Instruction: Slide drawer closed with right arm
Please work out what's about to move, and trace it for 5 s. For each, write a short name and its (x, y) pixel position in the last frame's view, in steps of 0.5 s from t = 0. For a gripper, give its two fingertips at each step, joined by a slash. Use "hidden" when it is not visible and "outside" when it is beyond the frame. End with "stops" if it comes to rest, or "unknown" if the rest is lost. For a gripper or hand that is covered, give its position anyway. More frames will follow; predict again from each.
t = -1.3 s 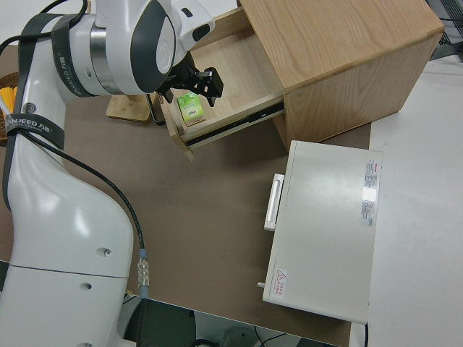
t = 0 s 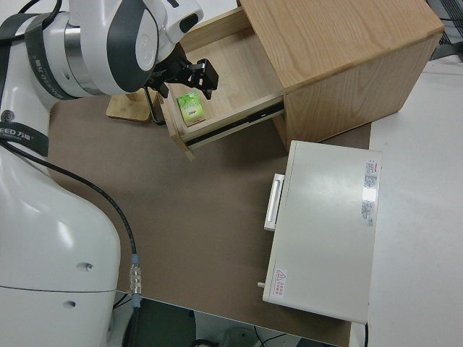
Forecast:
wooden drawer with black handle: (211, 82) (211, 82) (211, 82) (211, 82) (211, 82) (211, 82) (211, 82) (211, 82) (214, 81) (219, 79) (230, 74)
small green packet: (190, 108) (190, 108) (190, 108) (190, 108) (190, 108) (190, 108) (190, 108) (190, 108) (193, 106) (198, 104) (210, 99)
black robot gripper: (166, 98)/(208, 99) (176, 98)/(194, 99) (178, 97)/(186, 97) (145, 98)/(148, 97) (99, 107)/(103, 105) (93, 123)/(97, 119) (104, 126)/(109, 122) (119, 125)/(123, 121) (135, 121)/(139, 117) (154, 116)/(157, 112) (174, 110)/(178, 106)

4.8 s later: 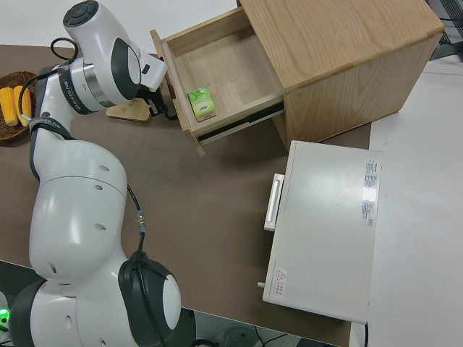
wooden drawer with black handle: (222, 77) (243, 69) (263, 60) (281, 53) (292, 48) (300, 45) stops
small green packet: (201, 103) (223, 94) (245, 85) (262, 78) hidden hidden hidden hidden hidden hidden hidden
black robot gripper: (165, 113)/(169, 109) (188, 105)/(192, 101) (212, 97)/(216, 93) (233, 89)/(237, 86) (247, 84)/(250, 81) (251, 83)/(255, 79) (239, 89)/(243, 85) (226, 95)/(231, 91) (201, 102)/(206, 99) (163, 110)/(168, 110) (154, 110)/(173, 111)

